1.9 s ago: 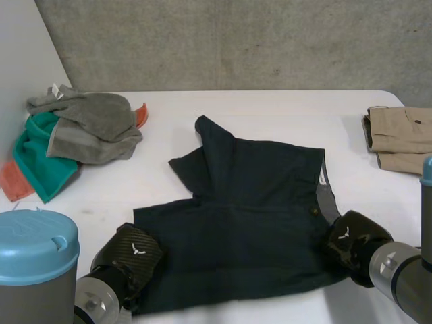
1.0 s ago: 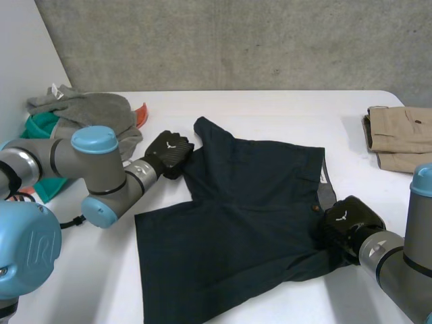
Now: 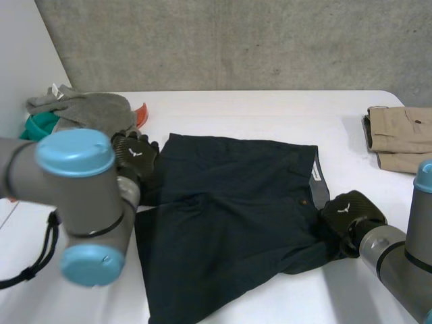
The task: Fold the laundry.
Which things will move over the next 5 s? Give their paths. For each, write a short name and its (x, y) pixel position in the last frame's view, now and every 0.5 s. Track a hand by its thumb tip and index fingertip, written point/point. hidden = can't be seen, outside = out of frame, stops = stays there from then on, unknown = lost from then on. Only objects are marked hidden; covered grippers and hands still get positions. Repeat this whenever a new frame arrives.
dark navy shorts: (227, 219) (229, 216) (237, 219) (251, 191) (250, 178) (267, 179) (258, 187) (245, 190) stops
left robot hand: (154, 188)/(158, 151) (171, 296)/(184, 277) (177, 282)/(189, 264) (189, 157)/(199, 133) (181, 141)/(189, 108) (171, 144)/(178, 97) (163, 148)/(170, 88) (176, 158)/(183, 107) (203, 178)/(209, 147) (214, 163)/(232, 105) (216, 167)/(243, 97)
right robot hand: (331, 240)/(319, 218) (335, 215)/(323, 194) (346, 229)/(334, 207) (327, 163)/(314, 144) (327, 160)/(314, 140) (355, 161)/(344, 143) (278, 186)/(260, 158) (237, 195)/(217, 164) (274, 182)/(259, 161) (299, 185)/(275, 134) (279, 217)/(251, 165)

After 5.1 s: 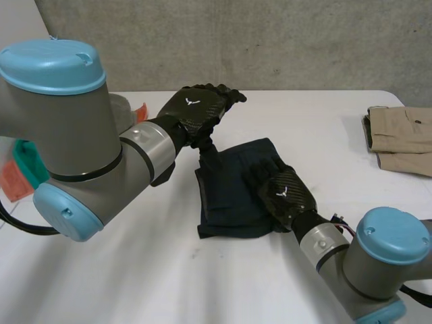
dark navy shorts: (248, 190) (243, 184) (331, 130) (402, 91) (402, 115) (402, 130) stops
gray towel: (90, 126) (90, 126) (90, 126) (90, 126) (90, 126) (90, 126) (90, 126) (171, 149) (251, 171) (256, 194) (247, 206)
green towel: (46, 156) (46, 156) (46, 156) (46, 156) (46, 156) (46, 156) (46, 156) (74, 161) (102, 166) (111, 167) (113, 166)
left robot hand: (217, 170)/(244, 99) (218, 170)/(245, 101) (246, 158)/(283, 80) (271, 150)/(316, 64) (283, 160)/(331, 70) (232, 148)/(268, 64) (86, 103)/(90, 43) (152, 119)/(156, 74) (217, 135)/(222, 105) (199, 163)/(212, 116) (177, 177)/(195, 124)
right robot hand: (273, 224)/(246, 175) (275, 203)/(252, 166) outside outside outside outside (314, 204)/(279, 142) (328, 202)/(300, 139) (342, 200)/(320, 136) (317, 237)/(293, 171) (292, 251)/(269, 191)

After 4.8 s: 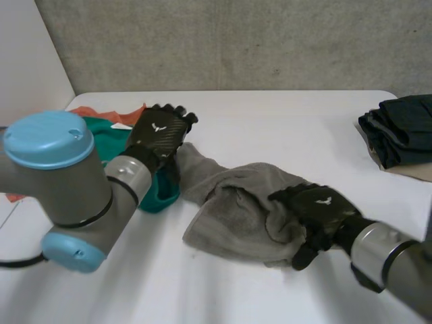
gray towel: (248, 209) (245, 201) (246, 196) (269, 197) (272, 198) (271, 199) (270, 200) (271, 200) (270, 195) (255, 181) (244, 159)
green towel: (113, 166) (113, 166) (113, 166) (112, 165) (103, 148) (91, 126) (80, 114) (73, 137) stops
left robot hand: (175, 182)/(195, 119) (179, 169)/(195, 130) (181, 165)/(195, 142) (184, 193)/(197, 161) (134, 157)/(142, 128) (71, 106)/(72, 83) (34, 75)/(32, 52) (110, 137)/(117, 95) (175, 201)/(186, 173) (127, 146)/(138, 118) (144, 132)/(150, 111)
right robot hand: (296, 266)/(269, 197) (287, 228)/(268, 183) (293, 192)/(280, 166) (362, 166)/(348, 139) (378, 167)/(364, 141) (381, 176)/(367, 149) (382, 182)/(368, 156) (379, 182)/(364, 155) (387, 171)/(368, 143) (414, 136)/(394, 109) (380, 129)/(367, 106)

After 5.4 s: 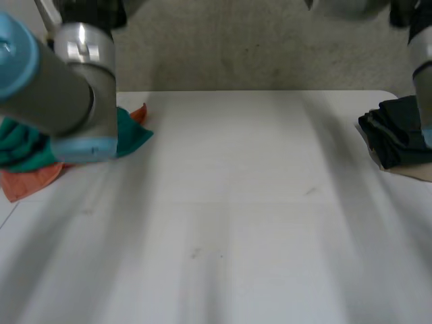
gray towel: (223, 1) (236, 182) (235, 186) (233, 190) (233, 198) (251, 206) (251, 173) (252, 148) (271, 157) (250, 53) (251, 154)
left robot hand: (119, 22)/(123, 3) (138, 215)/(146, 192) (129, 217)/(136, 192) (121, 220)/(125, 193) (103, 186)/(110, 164) (125, 116)/(137, 84) (117, 88)/(130, 53) (108, 89)/(120, 55) (133, 140)/(143, 118) outside (135, 157)/(142, 128)
right robot hand: (397, 22)/(391, 2) (342, 203)/(326, 182) (345, 210)/(328, 188) (348, 217)/(330, 195) (350, 227)/(332, 208) (354, 208)/(318, 158) (379, 145)/(348, 101) (401, 103)/(379, 74) (396, 167)/(367, 144) outside (348, 188)/(338, 164)

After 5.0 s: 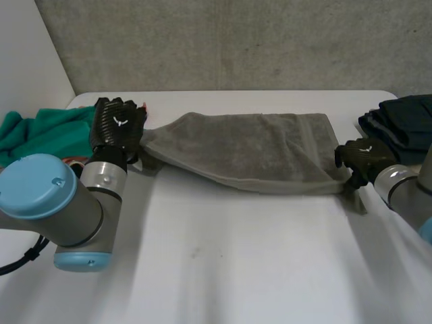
gray towel: (251, 154) (253, 153) (255, 166) (256, 179) (257, 183) (255, 184) (254, 184) (249, 185) (238, 188) (228, 192) (224, 196)
left robot hand: (135, 157)/(142, 128) (128, 148)/(136, 122) (134, 154)/(141, 130) (140, 159)/(147, 139) (152, 154)/(160, 127) (144, 164)/(152, 123) (130, 179)/(139, 123) (126, 187)/(136, 122) (135, 186)/(147, 120) (152, 178)/(165, 110) (193, 174)/(200, 112)
right robot hand: (348, 188)/(338, 164) (362, 196)/(356, 182) (366, 176)/(357, 160) (369, 155)/(358, 137) (367, 153)/(351, 109) (327, 152)/(309, 112) (278, 149)/(259, 124) (246, 153)/(227, 135) (239, 165)/(220, 145) (238, 173)/(220, 141) (260, 178)/(246, 119)

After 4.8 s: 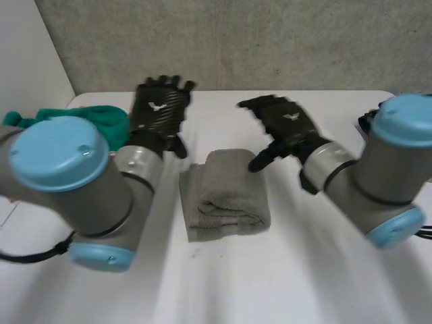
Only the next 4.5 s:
gray towel: (225, 196) (223, 196) (219, 198) (219, 198) (218, 198) (218, 198) (247, 168) (296, 117) (345, 66) (410, 100)
left robot hand: (183, 155)/(191, 84) (207, 203)/(215, 153) (185, 205)/(194, 159) (184, 211)/(198, 156) (198, 193)/(224, 127) (207, 188)/(236, 120) (214, 179)/(244, 108) (222, 162)/(253, 85) (230, 145)/(263, 62) (254, 159)/(295, 73)
right robot hand: (252, 168)/(238, 105) (271, 193)/(257, 142) (259, 203)/(238, 155) (264, 203)/(244, 152) (243, 231)/(220, 177) (235, 233)/(212, 186) (265, 192)/(245, 151) (314, 130)/(299, 95) (363, 69)/(353, 38) outside

